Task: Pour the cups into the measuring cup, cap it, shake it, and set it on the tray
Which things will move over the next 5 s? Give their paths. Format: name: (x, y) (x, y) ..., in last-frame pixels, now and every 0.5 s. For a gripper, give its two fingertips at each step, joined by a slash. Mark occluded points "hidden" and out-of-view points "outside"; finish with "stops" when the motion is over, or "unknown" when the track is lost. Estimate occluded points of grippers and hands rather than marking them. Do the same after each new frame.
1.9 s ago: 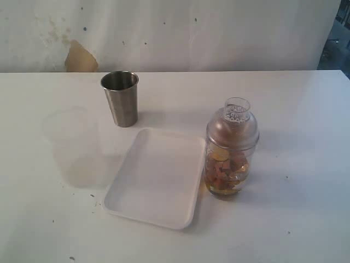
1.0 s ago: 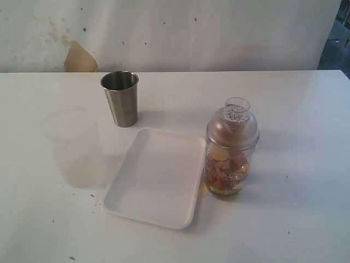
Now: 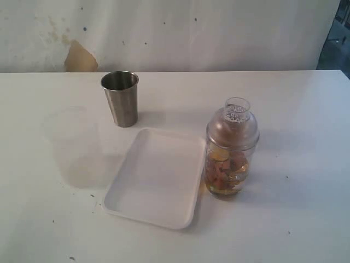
clear plastic cocktail shaker: (231, 150) (231, 150) (231, 150) (231, 150) (235, 139) (238, 128) (213, 75) (194, 65) (182, 67) (170, 70) (156, 70)
robot's right gripper: outside (243, 172)/(293, 140) (224, 168)/(263, 142) (207, 164)/(241, 138) (206, 160)/(233, 139) (209, 154)/(237, 132) (192, 83)/(226, 62) (164, 62)/(203, 52) (143, 82)/(184, 67) (126, 92)/(170, 70) (122, 85)/(168, 68)

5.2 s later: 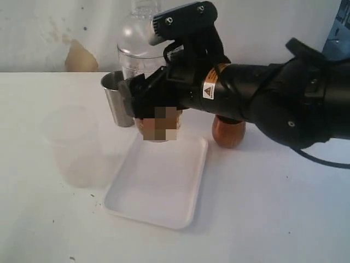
clear plastic cocktail shaker: (150, 70) (139, 98) (130, 90) (139, 90) (136, 83) (125, 80) (126, 77) (121, 75) (120, 77) (118, 76) (116, 68)
robot's right gripper: (117, 86)/(162, 65) (125, 114)/(152, 81) (126, 107)/(139, 68) (143, 106)/(146, 66) (137, 98)/(136, 57) (134, 96)/(128, 55) (138, 92)/(127, 52) (132, 90)/(120, 50) (134, 98)/(120, 61) (131, 91)/(111, 56) (130, 82)/(108, 47)

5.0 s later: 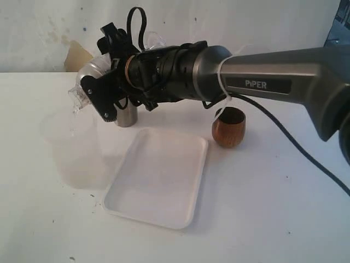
clear plastic cocktail shaker: (116, 68) (115, 63) (114, 61) (114, 60) (114, 58) (115, 56) stops
robot's right gripper: (130, 82)/(108, 47) (128, 77)/(104, 41) (125, 75)/(98, 41) (128, 71)/(100, 39) (128, 70)/(100, 38) (131, 66)/(100, 36) (130, 65)/(99, 35) stops

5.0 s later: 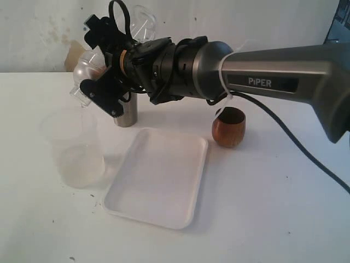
clear plastic cocktail shaker: (112, 55) (111, 56) (97, 66) (101, 63) (95, 49) (92, 47) (87, 44) (81, 45) (77, 49) (73, 52) (73, 51)
robot's right gripper: (128, 66)/(97, 35) (128, 66)/(96, 36) (113, 74)/(77, 48) (118, 70)/(80, 49) (113, 56)/(74, 34) (111, 55)/(72, 33) (105, 50)/(65, 26) (102, 51)/(62, 28) (98, 52)/(56, 30) (90, 57)/(46, 38) (93, 56)/(49, 36)

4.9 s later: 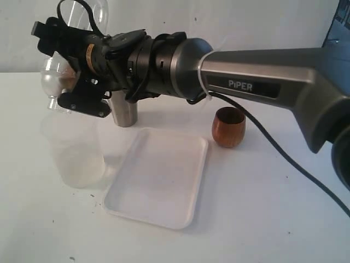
clear plastic cocktail shaker: (73, 53) (74, 43) (122, 103) (159, 131) (146, 97) (123, 90) (128, 92) (141, 119) (149, 129) (150, 141) (150, 141)
robot's right gripper: (93, 55)/(49, 37) (72, 64)/(86, 20) (35, 75)/(69, 44) (133, 134)/(173, 127) (126, 110)/(164, 88) (101, 109)/(139, 82) (100, 111)/(139, 85) (121, 137)/(157, 112) (123, 137)/(160, 116) (122, 145)/(161, 122) (120, 138)/(160, 115)

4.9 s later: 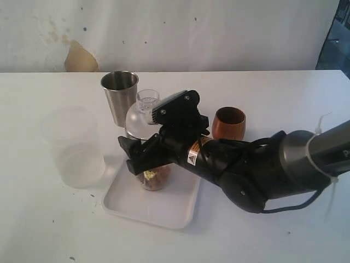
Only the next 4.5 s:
robot's right gripper: (121, 140)/(160, 117) (117, 126)/(158, 101) (113, 90)/(161, 65) (160, 42)/(193, 27) (297, 6)/(297, 5) outside (311, 212)/(311, 212) (329, 221)/(329, 221) outside outside

